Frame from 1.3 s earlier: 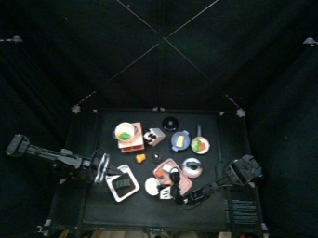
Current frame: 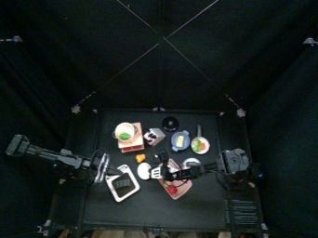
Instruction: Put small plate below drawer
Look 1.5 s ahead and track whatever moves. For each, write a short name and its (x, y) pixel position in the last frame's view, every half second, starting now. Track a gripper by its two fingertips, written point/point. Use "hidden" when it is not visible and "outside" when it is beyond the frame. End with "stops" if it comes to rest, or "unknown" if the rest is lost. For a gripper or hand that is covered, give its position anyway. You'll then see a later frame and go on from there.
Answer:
robot's right gripper: (148, 171)/(150, 171) (147, 167)/(149, 167) (146, 166)/(151, 166) (145, 165)/(153, 164)

